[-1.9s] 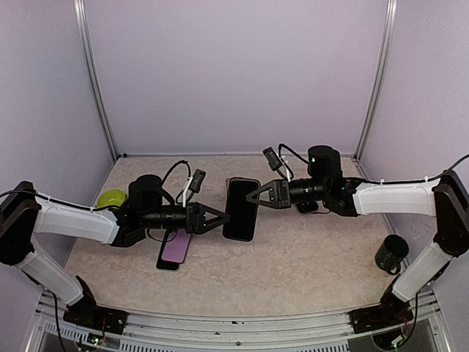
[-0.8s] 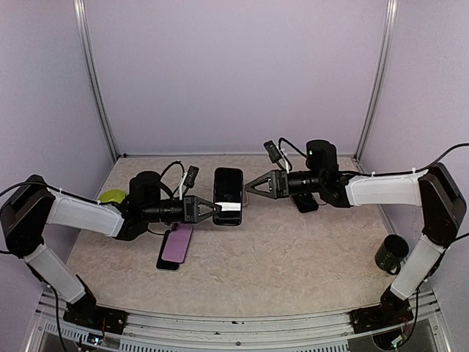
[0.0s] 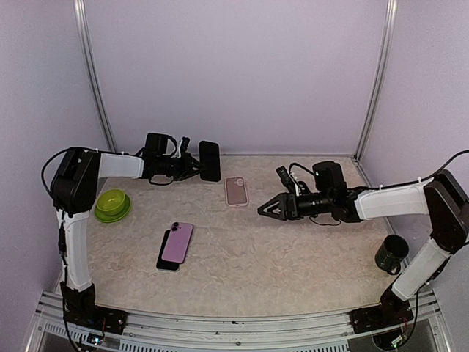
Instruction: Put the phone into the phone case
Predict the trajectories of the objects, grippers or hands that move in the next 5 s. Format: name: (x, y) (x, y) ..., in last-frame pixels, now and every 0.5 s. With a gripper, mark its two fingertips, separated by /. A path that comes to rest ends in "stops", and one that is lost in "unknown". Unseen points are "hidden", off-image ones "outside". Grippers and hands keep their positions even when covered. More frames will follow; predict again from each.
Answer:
black phone in dark case: (210, 161) (210, 169) (208, 173) stops
robot's left gripper: (204, 170)/(205, 169) (203, 176)/(204, 175) (200, 179)/(204, 176) (190, 180)/(198, 174) (176, 179)/(188, 172) (166, 209)/(182, 203) (158, 225)/(172, 218) (161, 238)/(174, 230) (167, 241)/(179, 234) (172, 243)/(184, 236) (172, 241)/(181, 236)
robot's right gripper: (259, 211)/(269, 212) (267, 213)/(276, 213) (266, 213)/(276, 213) (267, 214)/(280, 215) (269, 214)/(289, 214) (245, 221)/(266, 220) (213, 225)/(232, 230) (202, 223)/(217, 231) (199, 225)/(213, 234) (196, 227)/(208, 236) (189, 231)/(200, 240)

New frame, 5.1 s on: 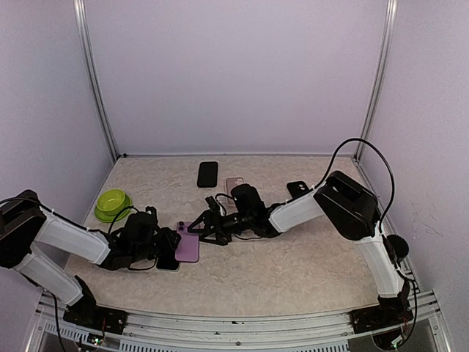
purple phone: (187, 242) (188, 241) (189, 239) (191, 240) (194, 241) (202, 237) (222, 215) (243, 208) (252, 207) stops
robot's left gripper: (171, 241)/(180, 237) (175, 238)/(180, 236) (178, 235)/(180, 234) (179, 234)/(180, 234) (176, 237)/(177, 237) (165, 231)/(179, 226) (171, 220)/(189, 221) (186, 200)/(206, 195) (210, 194)/(228, 179) (217, 203)/(231, 186) (223, 205)/(236, 190)
robot's right gripper: (189, 231)/(200, 240) (189, 231)/(200, 240) (189, 231)/(200, 241) (192, 237)/(198, 244) (195, 241)/(195, 241) (205, 242)/(206, 242) (224, 217)/(225, 218) (246, 212)/(248, 211) (255, 213)/(256, 212) stops

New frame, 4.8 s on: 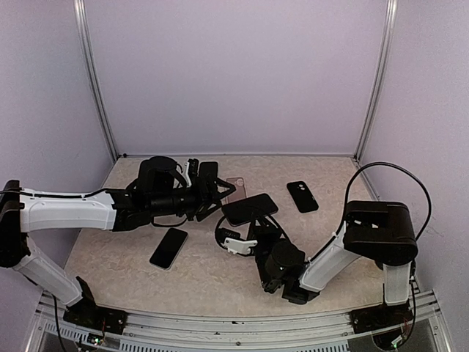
purple phone: (250, 209) (251, 208) (251, 208) (248, 210) (248, 209) (241, 212) (234, 211) (229, 209) (224, 207) (235, 204) (243, 210)
robot's left gripper: (221, 204)/(234, 188) (216, 209)/(229, 194) (217, 214)/(230, 201) (227, 213)/(234, 205) (232, 207)/(234, 204) (226, 207)/(228, 204) (222, 206)/(223, 203) (209, 209)/(211, 207) (208, 203)/(210, 201) (218, 199)/(219, 197) (225, 203)/(226, 202)
robot's right gripper: (254, 215)/(255, 213) (255, 214)/(256, 212) (255, 214)/(256, 213) (252, 215)/(253, 214) (252, 214)/(253, 213) (247, 219)/(252, 209) (242, 222)/(259, 198) (231, 234)/(254, 203) (267, 189)/(287, 179) (265, 200)/(275, 201) (261, 205)/(263, 208)

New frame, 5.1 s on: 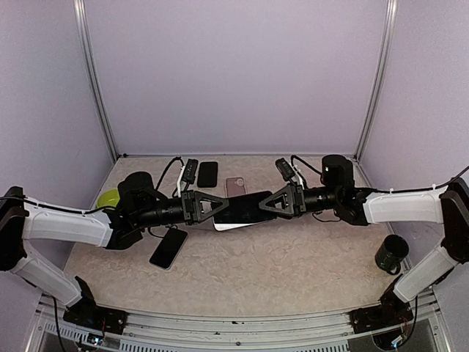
purple phone: (244, 210) (250, 216) (252, 217) (253, 216) (263, 212) (275, 208) (292, 204) (305, 203) (305, 206) (303, 211) (303, 211)
robot's left gripper: (227, 204)/(228, 203) (233, 208)/(234, 208) (236, 209)/(237, 209) (236, 207)/(237, 206) (234, 205)/(236, 202) (218, 198)/(225, 194) (223, 185)/(234, 185) (232, 199)/(242, 202) (229, 200)/(239, 202) (234, 204)/(243, 206) (236, 203)/(240, 205)
robot's right gripper: (261, 205)/(262, 209) (261, 203)/(259, 207) (259, 208)/(257, 210) (257, 212)/(257, 213) (258, 214)/(257, 214) (274, 205)/(275, 205) (295, 200)/(296, 200) (308, 199)/(310, 199) (307, 203)/(309, 203) (305, 207)/(306, 207) (305, 207)/(306, 207)

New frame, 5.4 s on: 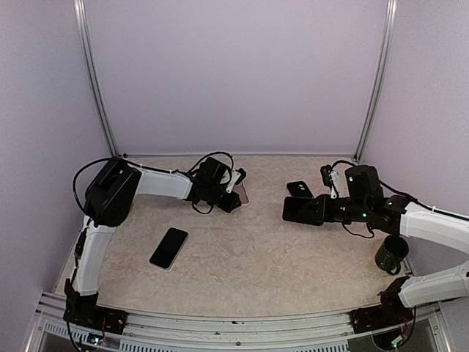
purple phone: (303, 211) (303, 211) (303, 212) (303, 212) (305, 209) (319, 199) (322, 198) (310, 206) (298, 215) (285, 219) (271, 216)
pink phone case: (235, 192) (235, 192) (233, 193) (233, 194) (236, 199) (245, 220) (254, 232) stops
robot's left gripper: (237, 204)/(240, 206) (236, 205)/(240, 207) (237, 205)/(240, 207) (238, 206)/(239, 206) (250, 205)/(250, 205) (262, 221)/(262, 221) (274, 229)/(277, 229) (264, 235)/(271, 233) (228, 206)/(236, 201) (221, 212)/(227, 208) (226, 214)/(233, 209)
robot's right gripper: (305, 207)/(306, 207) (305, 207)/(306, 207) (305, 208)/(306, 208) (305, 209)/(306, 209) (307, 206)/(308, 206) (321, 194)/(323, 194) (325, 193)/(327, 194) (323, 195)/(325, 195) (306, 209)/(307, 210) (288, 216)/(290, 217) (274, 212)/(275, 213)

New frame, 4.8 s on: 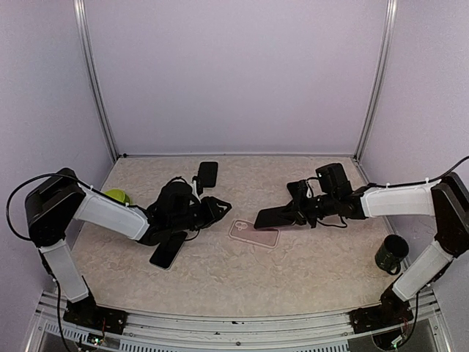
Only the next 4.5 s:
purple phone: (276, 217) (266, 216) (261, 217) (258, 222) (255, 224) (253, 226) (251, 227) (250, 227) (250, 230) (250, 233)
robot's left gripper: (223, 210)/(230, 206) (228, 219)/(235, 214) (228, 226)/(237, 219) (228, 229)/(238, 223) (229, 229)/(239, 223) (230, 229)/(239, 223) (229, 230)/(238, 223) (227, 230)/(236, 223) (225, 232)/(234, 226) (223, 232)/(232, 225)
robot's right gripper: (279, 213)/(280, 214) (269, 212)/(270, 214) (263, 215)/(264, 216) (259, 218)/(260, 220) (257, 221)/(258, 223) (257, 224)/(258, 225) (254, 224)/(255, 226) (253, 225)/(254, 226) (253, 226)/(254, 227) (253, 231)/(254, 232)

